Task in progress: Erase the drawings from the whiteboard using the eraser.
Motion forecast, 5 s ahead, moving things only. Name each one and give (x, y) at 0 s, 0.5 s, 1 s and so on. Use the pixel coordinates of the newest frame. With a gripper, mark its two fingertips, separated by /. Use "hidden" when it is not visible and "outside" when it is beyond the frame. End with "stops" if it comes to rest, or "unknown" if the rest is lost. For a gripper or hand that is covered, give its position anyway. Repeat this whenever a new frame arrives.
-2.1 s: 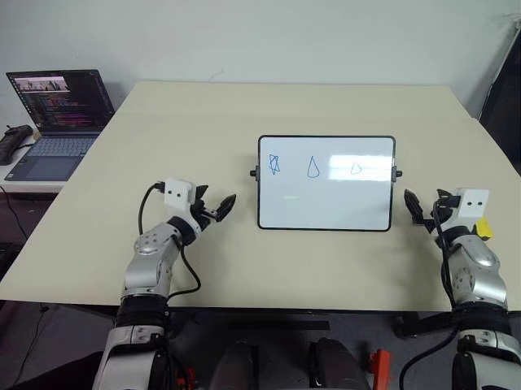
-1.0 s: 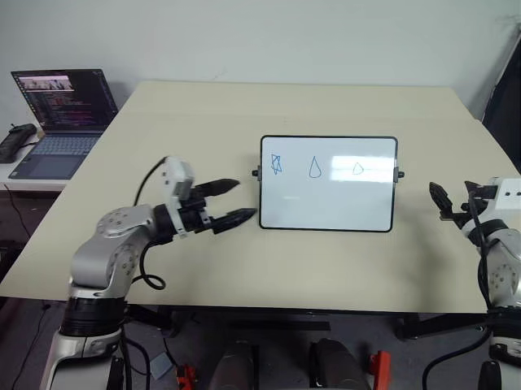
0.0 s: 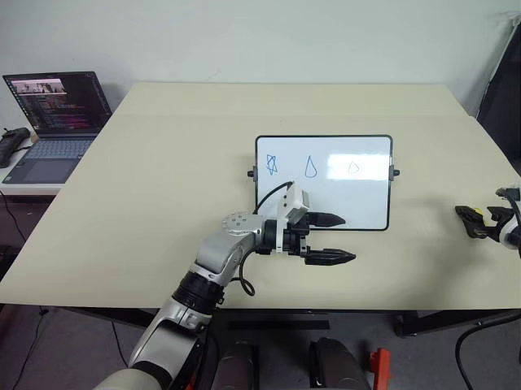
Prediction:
yellow and black eraser: (476, 223) (476, 223) (476, 223) (444, 197) (365, 143) (285, 141) (269, 148) (274, 145) (270, 164) (269, 197) (370, 173)
left gripper: (346, 222)/(357, 256) (339, 221)/(352, 255) (337, 221)/(350, 253) (309, 209)/(323, 240) (247, 185)/(265, 213) (227, 181)/(248, 210) (223, 188)/(245, 216) (221, 187)/(244, 215) (223, 183)/(245, 213) (224, 181)/(246, 211) (215, 172)/(236, 203)
right gripper: (455, 207)/(487, 207) (456, 213)/(481, 214) (459, 218)/(476, 218) (433, 197)/(446, 190) (354, 149)/(368, 133) (278, 148)/(284, 130) (265, 155)/(271, 139) (270, 152)/(275, 138) (267, 171)/(271, 157) (265, 204)/(268, 188) (358, 182)/(367, 163)

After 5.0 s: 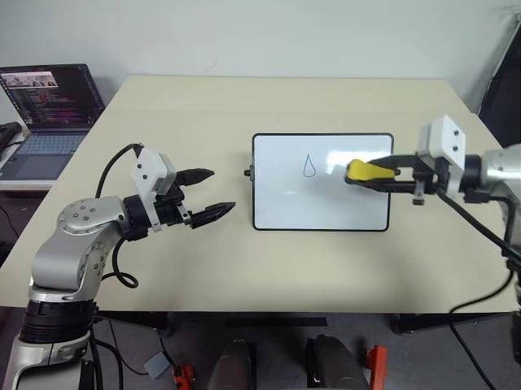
yellow and black eraser: (370, 173) (397, 178) (410, 177) (380, 166) (325, 148) (305, 152) (298, 167) (300, 205) (401, 156) (431, 184) (432, 180)
left gripper: (215, 172)/(236, 203) (209, 170)/(230, 202) (202, 167)/(222, 200) (200, 167)/(220, 200) (198, 167)/(219, 199) (196, 169)/(217, 201) (195, 170)/(217, 202) (194, 168)/(217, 200) (186, 167)/(208, 199) stops
right gripper: (358, 182)/(367, 163) (384, 188)/(394, 168) (397, 187)/(407, 168) (369, 175)/(377, 157) (317, 155)/(324, 138) (298, 159)/(304, 143) (291, 173)/(296, 158) (293, 211)/(297, 195) (389, 167)/(401, 146) (420, 194)/(431, 176) (420, 190)/(431, 171)

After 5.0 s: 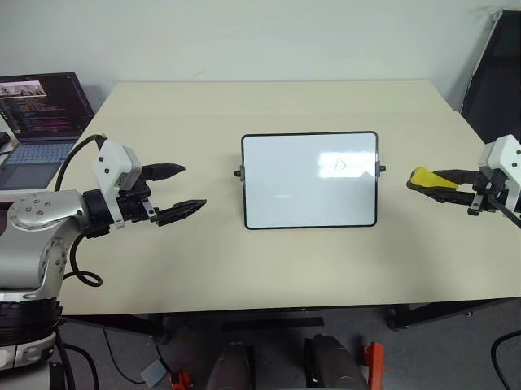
yellow and black eraser: (432, 180) (374, 140) (358, 143) (322, 194) (354, 192) (395, 188) (447, 188) (451, 197) (456, 206) hidden (464, 214)
left gripper: (186, 168)/(207, 200) (189, 164)/(211, 197) (188, 170)/(209, 202) (188, 170)/(210, 202) (193, 169)/(215, 201) (200, 167)/(220, 199) (212, 169)/(230, 202) (198, 167)/(221, 195) (185, 165)/(212, 188) (173, 179)/(205, 190) (177, 185)/(211, 190)
right gripper: (420, 190)/(431, 171) (366, 146)/(378, 131) (352, 149)/(362, 136) (314, 199)/(322, 185) (346, 196)/(356, 184) (387, 191)/(400, 180) (440, 189)/(455, 183) (433, 181)/(455, 176) (425, 174)/(455, 169) (411, 180)/(444, 179) (396, 188)/(427, 188)

